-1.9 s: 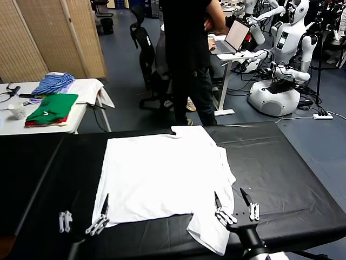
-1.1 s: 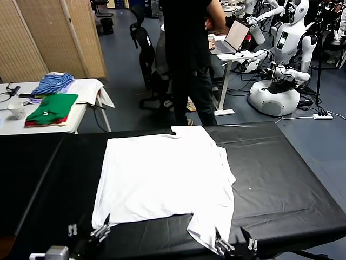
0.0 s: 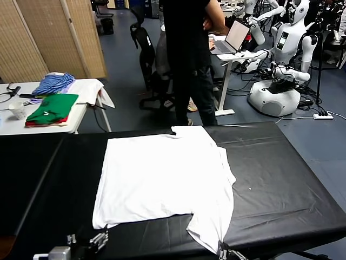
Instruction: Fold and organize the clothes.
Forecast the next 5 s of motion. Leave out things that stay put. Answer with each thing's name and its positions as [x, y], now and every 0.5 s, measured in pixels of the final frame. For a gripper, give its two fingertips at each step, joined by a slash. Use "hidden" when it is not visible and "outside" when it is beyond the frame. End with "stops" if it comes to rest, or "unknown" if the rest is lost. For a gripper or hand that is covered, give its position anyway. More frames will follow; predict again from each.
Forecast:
white T-shirt with red print: [168, 181] [167, 182] [169, 191] [168, 179] [168, 171] [167, 169] [167, 169] [167, 169] [167, 169] [167, 171] [168, 178]
robot's left gripper: [83, 229]/[109, 227] [94, 229]/[107, 228] [99, 236]/[102, 236] [97, 218]/[99, 218] [101, 196]/[103, 196] [101, 188]/[103, 188] [102, 187]/[108, 188] [79, 194]/[104, 196] [91, 200]/[114, 200] [94, 206]/[117, 206] [104, 218]/[107, 219]
robot's right gripper: [222, 240]/[220, 240] [227, 242]/[225, 242] [236, 252]/[234, 251] [245, 202]/[243, 202] [239, 172]/[236, 172] [226, 169]/[224, 169] [226, 165]/[219, 164] [245, 177]/[223, 178] [243, 191]/[221, 192] [232, 196]/[225, 196] [237, 203]/[235, 204]

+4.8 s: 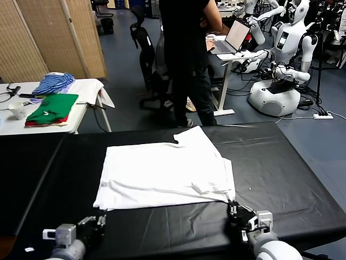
white T-shirt with red print: [168, 172] [169, 187] [169, 195] [169, 196] stops
robot's left gripper: [102, 211]/[111, 212] [102, 230]/[104, 230] [86, 233]/[98, 234] [66, 218]/[95, 223] [85, 175]/[109, 177] [93, 168]/[114, 169] [93, 165]/[113, 166] [94, 165]/[114, 166] [94, 167]/[114, 167] [99, 168]/[113, 168] [107, 169]/[109, 169]
robot's right gripper: [233, 200]/[230, 201] [244, 210]/[242, 211] [264, 222]/[242, 224] [268, 197]/[242, 200] [254, 154]/[234, 155] [229, 143]/[211, 146] [215, 138]/[199, 140] [210, 145]/[197, 146] [203, 148]/[201, 148] [203, 149]/[201, 149] [205, 146]/[204, 146]

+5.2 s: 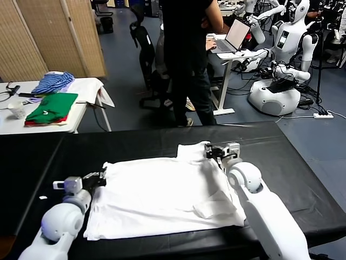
white T-shirt with red print: [167, 196] [167, 199] [167, 207] [165, 209] [163, 210] [162, 210] [162, 210] [162, 210] [159, 208] [137, 206] [132, 204]
robot's left gripper: [106, 168]/[108, 168] [103, 175]/[105, 175] [102, 191]/[104, 192] [99, 199]/[101, 199] [97, 206]/[99, 206] [81, 204]/[101, 204] [72, 210]/[98, 210] [79, 217]/[104, 216] [93, 216]/[101, 215] [78, 201]/[81, 201] [66, 198]/[69, 198]
robot's right gripper: [208, 143]/[206, 144] [213, 151]/[211, 151] [226, 171]/[224, 171] [227, 185]/[225, 186] [226, 197]/[224, 197] [234, 197]/[215, 200] [236, 191]/[213, 196] [234, 194]/[212, 199] [234, 196]/[212, 200] [238, 193]/[216, 196] [240, 192]/[218, 195]

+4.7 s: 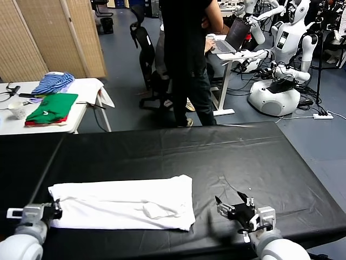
white T-shirt with red print: [124, 205] [137, 204] [150, 203] [156, 203] [158, 203] stops
robot's left gripper: [60, 199]/[63, 199] [87, 189]/[90, 190] [134, 183]/[137, 184] [163, 190]/[166, 191] [174, 190]/[177, 191] [175, 192]/[182, 194] [171, 182]/[191, 186] [118, 191]/[140, 196] [113, 193]/[136, 198] [116, 195]/[138, 199] [109, 193]/[132, 196]
robot's right gripper: [239, 191]/[217, 195] [241, 195]/[219, 198] [246, 200]/[223, 201] [246, 203]/[223, 204] [244, 204]/[222, 205] [243, 204]/[220, 205] [238, 200]/[214, 203] [205, 183]/[183, 195] [185, 184]/[166, 199] [202, 182]/[184, 197] [218, 182]/[199, 197]

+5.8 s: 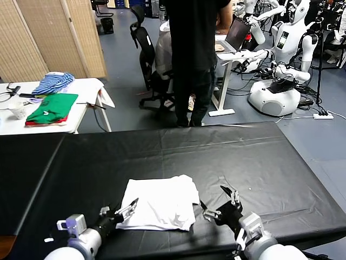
white T-shirt with red print: [159, 204] [159, 204] [157, 203] [111, 190] [105, 184] [131, 184] [140, 184] [89, 179] [69, 174] [92, 188] [120, 189]
robot's left gripper: [118, 199]/[138, 198] [125, 203]/[144, 202] [132, 200]/[136, 200] [86, 181]/[89, 182] [81, 180]/[84, 181] [126, 177]/[129, 178] [137, 175]/[139, 176] [74, 167]/[77, 169] [53, 150]/[56, 152] [112, 194]/[114, 196] [145, 186]/[148, 187]
robot's right gripper: [222, 185]/[200, 198] [222, 188]/[200, 201] [222, 189]/[200, 201] [222, 188]/[199, 201] [223, 191]/[200, 202] [226, 196]/[203, 207] [228, 200]/[205, 209] [223, 197]/[200, 207] [223, 197]/[200, 206] [226, 197]/[203, 206] [227, 202]/[204, 211]

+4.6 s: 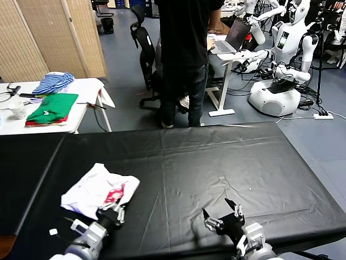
white T-shirt with red print: [98, 192] [125, 188] [132, 188] [134, 190] [134, 190] [137, 190] [151, 188] [165, 186] [173, 185] stops
robot's left gripper: [119, 196]/[122, 198] [151, 181]/[153, 182] [157, 189]/[166, 193] [166, 192]/[186, 198] [119, 171]/[142, 179] [97, 178]/[122, 183] [97, 179]/[121, 184] [101, 182]/[125, 187] [104, 184]/[128, 189] [106, 183]/[131, 188] [101, 179]/[127, 182]
robot's right gripper: [226, 197]/[203, 206] [227, 203]/[203, 212] [227, 204]/[203, 213] [226, 200]/[203, 207] [200, 185]/[180, 187] [178, 188]/[159, 191] [168, 190]/[162, 191] [191, 184]/[189, 184] [207, 183]/[205, 183] [214, 180]/[202, 183] [232, 174]/[210, 180]

